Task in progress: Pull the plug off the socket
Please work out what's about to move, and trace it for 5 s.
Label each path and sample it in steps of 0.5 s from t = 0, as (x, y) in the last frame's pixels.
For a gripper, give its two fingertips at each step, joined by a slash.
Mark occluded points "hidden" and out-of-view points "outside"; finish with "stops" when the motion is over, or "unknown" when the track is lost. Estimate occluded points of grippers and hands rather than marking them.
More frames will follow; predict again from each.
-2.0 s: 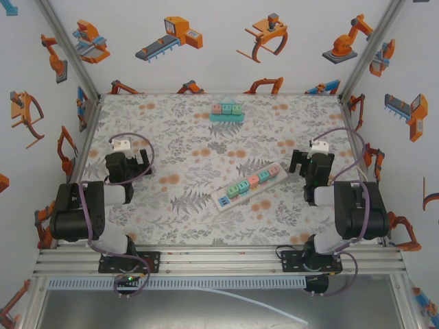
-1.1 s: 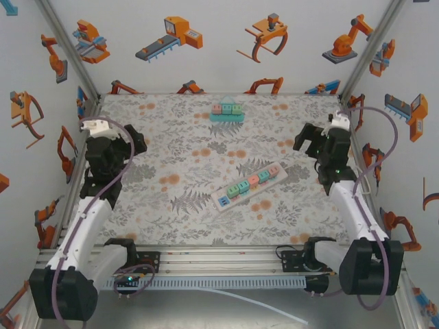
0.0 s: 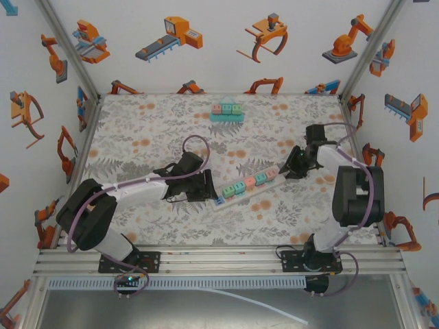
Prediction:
white power strip: (247, 188) (221, 188) (208, 188) stops
dusty pink plug: (272, 173) (246, 181) (232, 184) (232, 185) (232, 185) (232, 185) (232, 185) (232, 184) (233, 182) (233, 176) (237, 167)
teal plug: (261, 178) (234, 182) (221, 184) stops
salmon plug: (250, 182) (222, 184) (209, 184) (208, 185) (208, 185) (208, 185) (208, 185) (209, 184) stops
teal plug: (239, 187) (211, 186) (197, 185) (196, 185) (196, 185) (196, 185) (196, 185) (197, 184) stops
green plug: (228, 191) (199, 188) (185, 185) (185, 185) (185, 185) (185, 185) (185, 185) (186, 184) stops
robot's left gripper: (205, 190)/(216, 188) (178, 186)/(190, 182) (163, 183)/(175, 179) (157, 175)/(171, 171) (156, 174)/(170, 170) (159, 179)/(173, 176) (162, 181)/(175, 178) (163, 180)/(176, 176) (165, 178)/(178, 174) (166, 177)/(179, 174) (165, 166)/(179, 164)
robot's right gripper: (285, 164)/(291, 168) (261, 173)/(266, 177) (248, 180)/(253, 184) (243, 156)/(256, 155) (232, 186)/(237, 170) (223, 188)/(225, 176) (221, 186)/(221, 179) (221, 185)/(222, 178) (222, 183)/(224, 176) (223, 179)/(225, 171) (226, 156)/(231, 150)

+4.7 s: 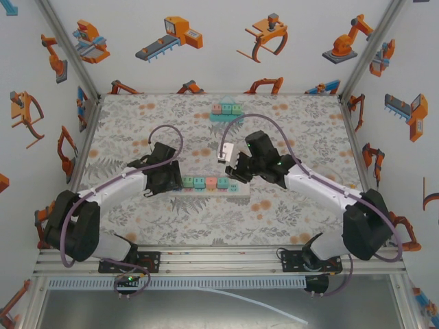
dusty pink plug: (233, 173) (238, 164) (244, 183) (251, 204) (243, 206) stops
robot's left gripper: (165, 180)/(178, 177) (167, 160)/(181, 158) (192, 160)/(205, 167) (200, 167)/(211, 179) (197, 168)/(210, 180) (193, 166)/(209, 177) (175, 159)/(196, 167) (157, 158)/(180, 160) (148, 167)/(171, 162) (155, 173)/(173, 168) (160, 179)/(173, 174)
robot's right gripper: (222, 172)/(225, 164) (231, 149)/(238, 145) (251, 169)/(258, 170) (253, 191)/(258, 193) (243, 190)/(248, 193) (249, 192)/(257, 197) (254, 174)/(265, 172) (231, 179)/(235, 165) (214, 181)/(215, 168) (214, 186)/(214, 177) (214, 184)/(214, 177)

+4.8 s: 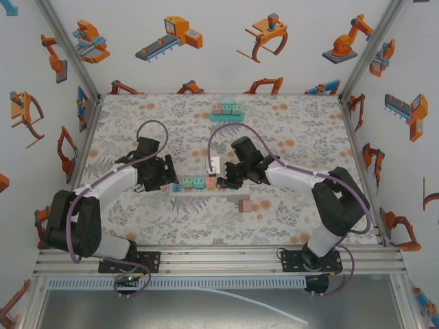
teal plug: (222, 182) (222, 182) (222, 182) (222, 181) (223, 175) (222, 168) (245, 167) (263, 189) (263, 203) stops
robot's left gripper: (159, 178)/(174, 172) (165, 179)/(176, 175) (168, 177)/(179, 174) (168, 176)/(179, 173) (168, 176)/(179, 173) (164, 174)/(179, 171) (179, 153)/(191, 155) (199, 176)/(207, 191) (200, 172)/(210, 192) (188, 164)/(205, 181) (161, 157)/(184, 164)
robot's right gripper: (214, 184)/(214, 177) (213, 184)/(214, 177) (213, 183)/(214, 175) (213, 182)/(214, 175) (213, 176)/(215, 168) (214, 162)/(218, 156) (252, 146)/(257, 147) (269, 181)/(274, 184) (265, 189)/(269, 192) (271, 188)/(279, 194) (263, 155)/(273, 155)

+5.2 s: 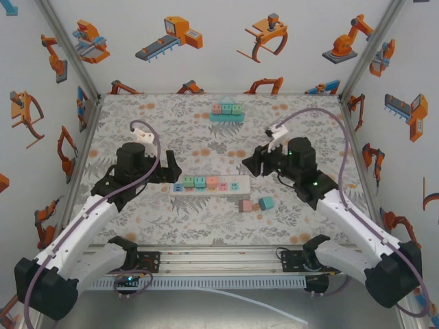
salmon plug: (212, 182) (212, 182) (212, 182) (213, 181) (212, 180) (212, 179) (212, 177) (212, 172) (216, 167) (226, 181) (226, 200)
robot's left gripper: (155, 158)/(179, 160) (154, 165)/(176, 160) (154, 173)/(175, 169) (158, 179)/(175, 175) (158, 179)/(175, 174) (158, 179)/(175, 174) (158, 179)/(174, 174) (156, 178)/(173, 173) (156, 169)/(174, 166) (170, 162)/(186, 172) (182, 175)/(190, 202)
robot's right gripper: (244, 150)/(254, 145) (208, 174)/(210, 161) (203, 183)/(203, 172) (203, 183)/(204, 175) (203, 182)/(204, 175) (202, 179)/(203, 172) (202, 178)/(203, 170) (201, 172)/(202, 164) (207, 152)/(213, 147) (235, 165)/(241, 167) (230, 186)/(236, 189)

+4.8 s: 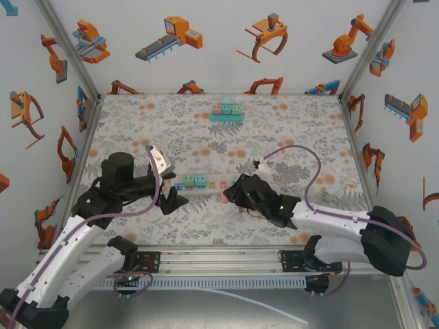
salmon plug: (226, 197) (226, 204) (227, 205) (227, 206) (227, 206) (227, 206) (227, 206) (227, 206) (227, 206) (227, 206) hidden
robot's left gripper: (178, 169)/(190, 193) (183, 179)/(190, 205) (184, 181)/(191, 207) (184, 179)/(191, 205) (180, 171)/(192, 194) (167, 161)/(187, 169) (156, 167)/(175, 162) (157, 177)/(173, 172) (160, 180)/(175, 175) stops
robot's right gripper: (231, 181)/(237, 184) (230, 190)/(236, 193) (232, 191)/(239, 195) (238, 187)/(245, 191) (231, 174)/(241, 170) (207, 174)/(213, 162) (195, 180)/(196, 167) (195, 183)/(196, 172) (195, 182)/(195, 174) (194, 181)/(195, 174) (194, 177)/(195, 170)

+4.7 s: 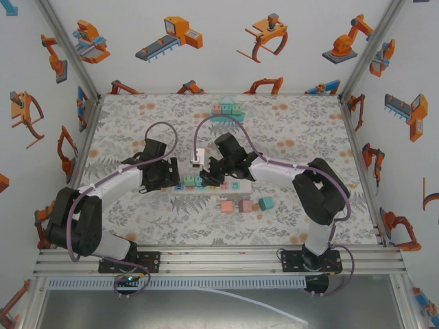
teal plug: (200, 180) (200, 182) (199, 185) (201, 189) (206, 199) (208, 203) stops
robot's left gripper: (161, 178)/(177, 175) (160, 177)/(176, 174) (157, 172)/(172, 168) (158, 155)/(176, 162) (170, 167)/(182, 188) (172, 170)/(183, 191) (170, 167)/(183, 188) (150, 156)/(172, 162) (134, 162)/(152, 153) (149, 169)/(163, 159) (159, 177)/(173, 170)
robot's right gripper: (195, 180)/(195, 173) (194, 175)/(195, 168) (192, 159)/(198, 155) (203, 182)/(210, 182) (213, 194)/(219, 196) (212, 196)/(218, 200) (213, 194)/(223, 200) (202, 176)/(219, 172) (202, 143)/(215, 129) (192, 161)/(198, 148) (180, 176)/(182, 160)

